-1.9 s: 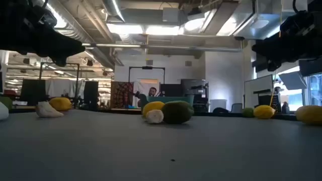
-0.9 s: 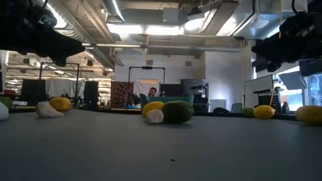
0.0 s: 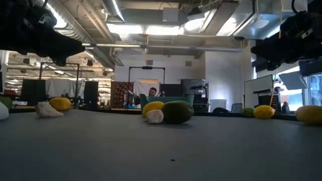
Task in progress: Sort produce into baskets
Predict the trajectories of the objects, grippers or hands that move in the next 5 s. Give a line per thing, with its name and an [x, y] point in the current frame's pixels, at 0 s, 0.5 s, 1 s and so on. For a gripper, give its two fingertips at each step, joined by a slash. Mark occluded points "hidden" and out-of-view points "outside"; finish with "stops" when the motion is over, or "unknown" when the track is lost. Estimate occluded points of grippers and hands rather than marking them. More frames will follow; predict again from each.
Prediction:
robot's left gripper: [84, 49]/[81, 45] [89, 37]/[88, 32] [99, 45]/[100, 42] [121, 51]/[122, 49] [147, 76]/[149, 75] [148, 88]/[150, 88] [158, 71]/[160, 66] [158, 70]/[161, 65] [160, 65]/[165, 58] [157, 79]/[160, 79] [155, 92]/[154, 91]
robot's right gripper: [252, 52]/[251, 53] [250, 51]/[250, 52] [251, 45]/[251, 45] [249, 27]/[249, 27] [240, 27]/[240, 27] [229, 31]/[229, 31] [215, 29]/[215, 29] [213, 36]/[213, 36] [213, 34]/[213, 34] [213, 44]/[213, 44] [216, 54]/[216, 54]

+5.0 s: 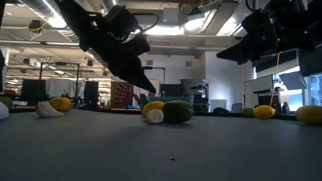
yellow lemon: [154, 110] [154, 110] [154, 110] [154, 110] [158, 100] [159, 83] [159, 70] [163, 59] [166, 49] [162, 61] [159, 81]
robot's left gripper: [155, 92]/[154, 91] [154, 102]/[152, 102] [155, 102]/[154, 103] [157, 112]/[156, 113] [159, 105]/[158, 105] [159, 74]/[161, 74] [156, 72]/[159, 71] [161, 59]/[166, 57] [163, 45]/[168, 43] [159, 64]/[165, 63] [155, 82]/[160, 83]
robot's right gripper: [216, 54]/[216, 54] [215, 50]/[215, 50] [213, 42]/[213, 42] [213, 43]/[213, 44] [214, 48]/[214, 48] [213, 49]/[213, 49] [212, 46]/[212, 46] [212, 46]/[212, 46] [213, 45]/[213, 45] [213, 48]/[213, 48] [213, 51]/[213, 51]

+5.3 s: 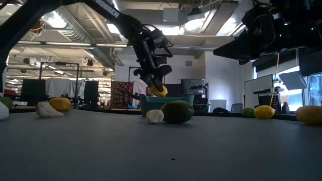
yellow lemon: [158, 90] [157, 101] hidden hidden hidden hidden hidden hidden hidden hidden hidden
robot's left gripper: [155, 90]/[161, 91] [154, 101]/[160, 102] [153, 102]/[159, 104] [152, 102]/[159, 104] [147, 81]/[154, 82] [129, 56]/[135, 55] [117, 53]/[122, 52] [107, 54]/[113, 54] [104, 52]/[112, 55] [93, 60]/[98, 65] [76, 75]/[77, 81]
robot's right gripper: [213, 53]/[213, 53] [213, 55]/[213, 55] [213, 55]/[213, 55] [213, 55]/[213, 55] [213, 55]/[213, 55] [214, 57]/[214, 58] stops

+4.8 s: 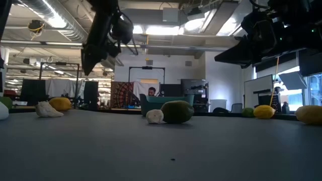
dark yellow lemon: [60, 104] [60, 104] [60, 104] [60, 104] [60, 104] [59, 105] [60, 105] [64, 103] [78, 96] [101, 88] [127, 83]
robot's left gripper: [83, 70]/[85, 76] [74, 84]/[71, 91] [66, 93]/[63, 101] [63, 97]/[60, 106] [62, 99]/[60, 107] [62, 103]/[62, 108] [63, 104]/[63, 108] [67, 101]/[67, 104] [84, 90]/[84, 93] [104, 82]/[106, 85] [129, 78]/[133, 79]

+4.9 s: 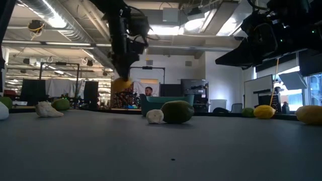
dark yellow lemon: [122, 84] [147, 77] [154, 73] [156, 85] [156, 96] [155, 102] hidden hidden hidden hidden hidden
robot's left gripper: [124, 79]/[127, 80] [147, 71]/[152, 71] [153, 68]/[158, 68] [156, 83]/[160, 84] [155, 92]/[160, 94] [154, 102]/[158, 104] [152, 102]/[158, 105] [155, 84]/[161, 86] [162, 61]/[168, 60] [172, 68]/[180, 65] [169, 73]/[176, 71]
robot's right gripper: [215, 62]/[215, 62] [215, 62]/[215, 62] [215, 62]/[215, 62] [215, 62]/[215, 63] [215, 63]/[215, 63] [215, 63]/[215, 63] [215, 63]/[215, 63] [215, 63]/[215, 63] [215, 62]/[215, 63] [214, 68]/[215, 68] [222, 67]/[230, 62]

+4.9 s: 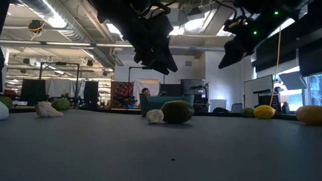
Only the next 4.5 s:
yellow lemon: [264, 112] [264, 112] [264, 112] [264, 112] [264, 112] [264, 111] [264, 109] [245, 97] [224, 84] [199, 70]
robot's left gripper: [169, 74]/[176, 71] [169, 73]/[176, 71] [169, 74]/[176, 71] [169, 74]/[176, 71] [169, 74]/[176, 71] [169, 74]/[176, 71] [169, 71]/[176, 68] [166, 57]/[172, 53] stops
robot's right gripper: [220, 67]/[228, 63] [228, 71]/[235, 67] [247, 96]/[251, 90] [256, 105]/[261, 99] [260, 112]/[263, 106] [262, 111]/[263, 108] [260, 106]/[262, 104] [239, 89]/[242, 89] [219, 79]/[222, 81] [196, 64]/[199, 66]

